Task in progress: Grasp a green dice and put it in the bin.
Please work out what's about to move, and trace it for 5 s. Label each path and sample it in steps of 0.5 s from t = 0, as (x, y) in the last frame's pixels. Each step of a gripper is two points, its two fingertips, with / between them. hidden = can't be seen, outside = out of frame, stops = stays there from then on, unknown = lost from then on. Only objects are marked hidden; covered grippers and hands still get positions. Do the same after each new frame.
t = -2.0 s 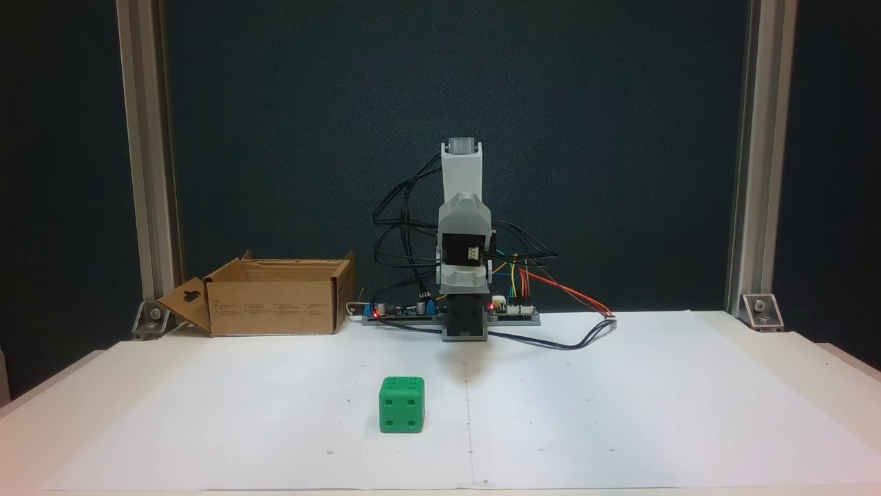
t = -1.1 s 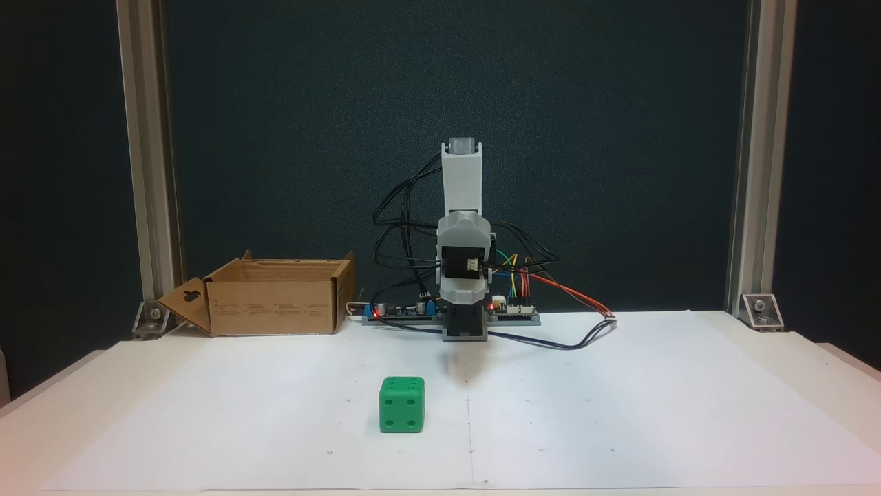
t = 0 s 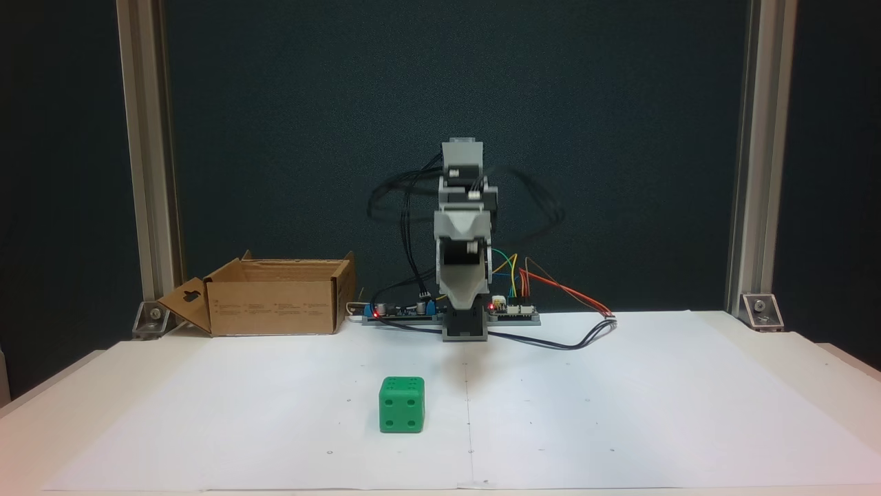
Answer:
gripper: (467, 226)/(470, 279) (460, 236)/(469, 261) (424, 237)/(443, 244) (399, 235)/(415, 240) (387, 284)/(406, 275) (376, 303)/(395, 290) (402, 328)/(413, 308) (404, 373)/(414, 341) (390, 378)/(404, 352) (395, 406)/(407, 376) (394, 414)/(407, 384)

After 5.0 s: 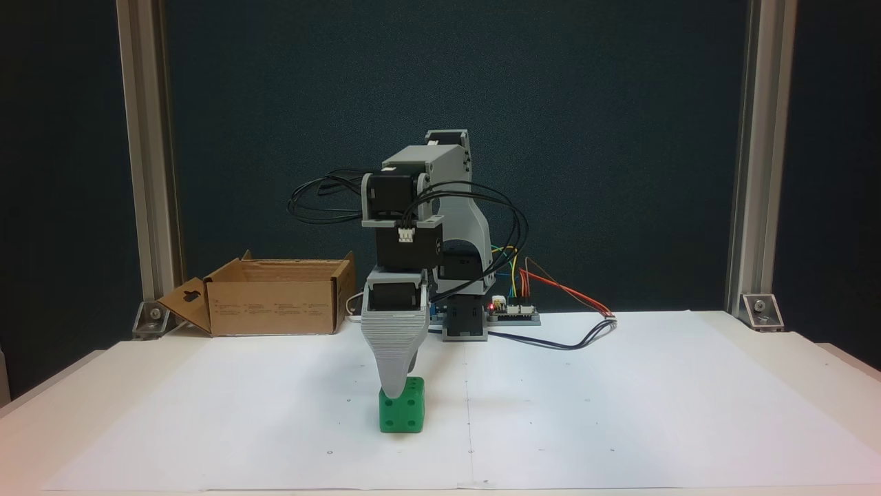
green dice: (402, 404) (402, 404) (402, 404) (402, 404) (402, 404) (402, 404) (399, 361) (396, 308) (379, 261) (307, 236) (277, 240)
gripper: (394, 414)/(407, 384) (395, 418)/(408, 387) (391, 420)/(405, 391) (390, 442)/(403, 409) (392, 451)/(405, 418) (389, 456)/(401, 430) (390, 451)/(398, 434) (381, 427)/(391, 413) (361, 265)/(375, 272) (255, 239)/(280, 247) (252, 236)/(272, 243)

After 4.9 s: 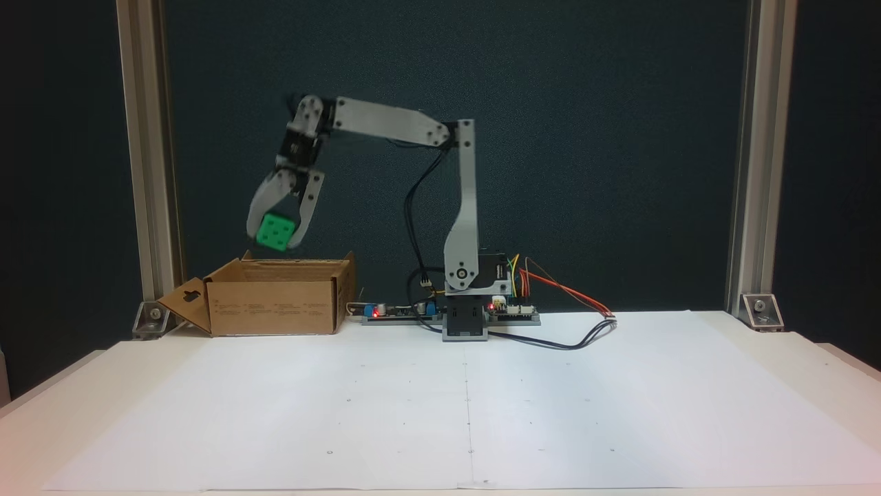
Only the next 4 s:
green dice: (275, 231) (282, 273) hidden hidden hidden hidden hidden hidden hidden
gripper: (249, 229)/(270, 237) (262, 270)/(281, 274) (227, 239)/(257, 253) (187, 98)/(222, 153) (433, 164)/(443, 222) (464, 107)/(468, 176) (470, 161)/(474, 227) (463, 181)/(467, 243) (458, 189)/(462, 248)

